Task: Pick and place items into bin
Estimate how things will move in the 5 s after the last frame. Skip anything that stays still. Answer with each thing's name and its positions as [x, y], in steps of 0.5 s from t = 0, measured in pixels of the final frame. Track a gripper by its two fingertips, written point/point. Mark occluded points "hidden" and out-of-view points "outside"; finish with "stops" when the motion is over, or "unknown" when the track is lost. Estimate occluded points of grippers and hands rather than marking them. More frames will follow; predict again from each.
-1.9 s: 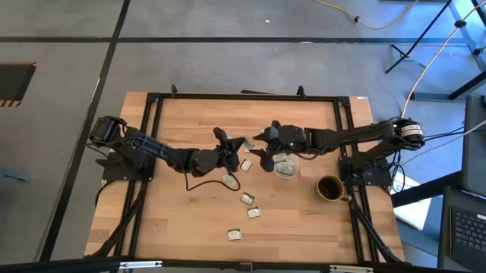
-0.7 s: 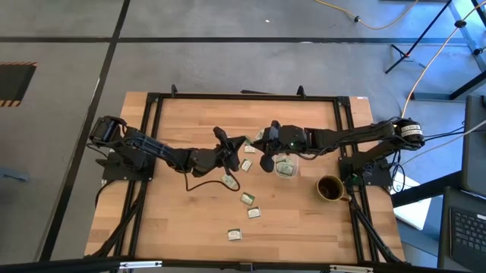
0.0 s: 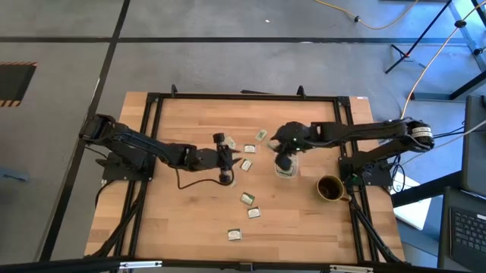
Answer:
robot's left gripper: [241, 152]/[242, 157] [237, 186]/[235, 189] [232, 206]/[229, 211] [233, 219]/[230, 224] [238, 221]/[235, 226] [236, 228]/[233, 233] [239, 234]/[236, 238] [241, 231]/[238, 235] [239, 231]/[239, 232] [243, 209]/[242, 209] [249, 156]/[249, 156]
robot's right gripper: [273, 151]/[274, 151] [291, 172]/[291, 172] [290, 166]/[290, 165] [290, 165]/[291, 164] [289, 157]/[292, 152] [288, 157]/[291, 152] [286, 156]/[289, 152] [286, 156]/[289, 152] [286, 156]/[289, 152] [281, 154]/[284, 149] [261, 161]/[261, 155]

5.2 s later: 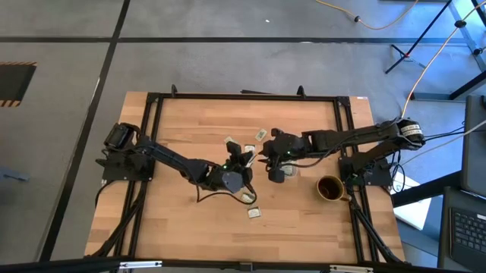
robot's left gripper: [252, 154]/[252, 154] [255, 154]/[255, 154] [256, 154]/[256, 154] [253, 153]/[254, 158] [244, 161]/[244, 166] [241, 166]/[241, 170] [238, 167]/[237, 171] [234, 178]/[234, 181] [236, 181]/[235, 184] [234, 182]/[234, 184] [232, 181]/[232, 181]
robot's right gripper: [259, 161]/[259, 154] [257, 160]/[257, 153] [257, 157]/[257, 156] [262, 157]/[262, 157] [287, 163]/[287, 163] [289, 168]/[289, 168] [288, 166]/[289, 164] [285, 158]/[287, 153] stops

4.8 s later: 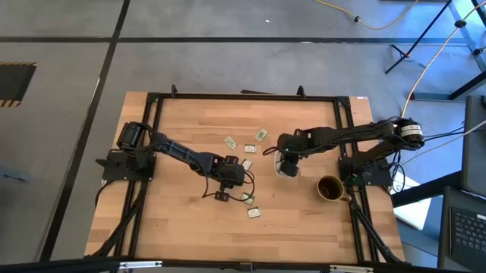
green and white packet: hidden hidden [244, 141] [241, 143] [238, 141] [238, 139] [240, 139] [239, 138] [243, 152] [246, 166] [247, 175]
robot's left gripper: [233, 183]/[233, 183] [240, 173]/[240, 173] [251, 143]/[251, 143] [249, 147]/[249, 147] [245, 144]/[245, 144] [247, 142]/[247, 142] [248, 141]/[248, 141] [247, 140]/[247, 140] [251, 154]/[251, 154] [248, 179]/[248, 179] [247, 185]/[247, 186]
robot's right gripper: [285, 158]/[287, 153] [280, 157]/[282, 152] [253, 152]/[254, 147] [252, 152]/[253, 146] [248, 150]/[249, 144] [245, 148]/[246, 143] [244, 147]/[245, 142] [244, 148]/[246, 143] [249, 154]/[250, 147] [251, 170]/[248, 157] [250, 185]/[247, 171]

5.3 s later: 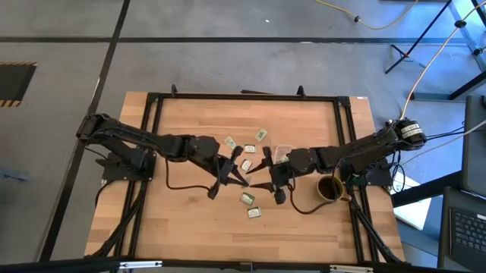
green and white packet: [248, 180] [248, 181] [253, 178] [268, 166] hidden hidden hidden hidden hidden hidden [285, 161]
green and white packet: hidden hidden hidden hidden [230, 162] [230, 162] hidden hidden hidden hidden [250, 180]
robot's left gripper: [248, 185]/[248, 185] [248, 185]/[248, 186] [248, 182]/[245, 186] [236, 158]/[235, 163] [235, 158]/[235, 163] [235, 158]/[235, 163] [236, 160]/[236, 165] [232, 163]/[232, 167] [231, 165]/[231, 166] [232, 167]/[232, 167] [246, 185]/[246, 185]
robot's right gripper: [249, 186]/[246, 174] [249, 185]/[248, 181] [249, 178]/[249, 177] [280, 166]/[280, 166] [284, 169]/[284, 169] [285, 167]/[285, 166] [286, 153]/[289, 148] [286, 153]/[289, 148] [286, 153]/[289, 148] [285, 152]/[287, 147] [265, 171]/[263, 164]

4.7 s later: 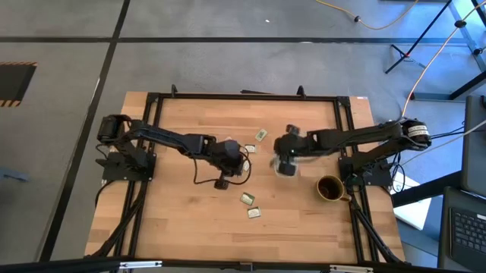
green and white packet: hidden [250, 180] [253, 183] [254, 184] [267, 173] hidden hidden hidden hidden hidden hidden
robot's left gripper: [241, 174]/[241, 174] [249, 186]/[249, 186] [252, 188]/[252, 189] [252, 188]/[252, 188] [254, 177]/[252, 181] [242, 151]/[242, 157] [238, 148]/[238, 153] [238, 149]/[238, 154] [235, 143]/[236, 148] [233, 146]/[233, 149] [233, 148]/[233, 148]
robot's right gripper: [276, 154]/[277, 148] [263, 175]/[261, 169] [258, 185]/[256, 179] [255, 184]/[255, 182] [260, 177]/[260, 176] [284, 169]/[284, 169] [288, 168]/[288, 168] [287, 166]/[287, 165] [286, 169]/[289, 161] stops

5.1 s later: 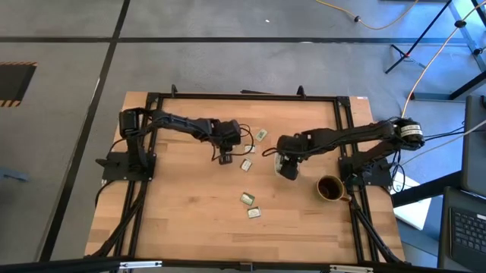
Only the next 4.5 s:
green and white packet: hidden hidden [257, 177] [258, 178] [261, 178] [268, 175] hidden hidden hidden hidden
robot's left gripper: [232, 149]/[232, 149] [251, 165]/[251, 165] [256, 182]/[256, 182] [257, 182]/[257, 182] [257, 182]/[257, 182] [258, 167]/[255, 171] [251, 162]/[250, 167] [247, 162]/[246, 166] stops
robot's right gripper: [284, 165]/[287, 157] [269, 169]/[267, 158] [264, 177]/[261, 166] [263, 184]/[260, 173] [261, 179]/[261, 178] [272, 174]/[272, 174] [287, 165]/[287, 165] [289, 167]/[289, 167] [287, 164]/[288, 161] [279, 162]/[280, 158]

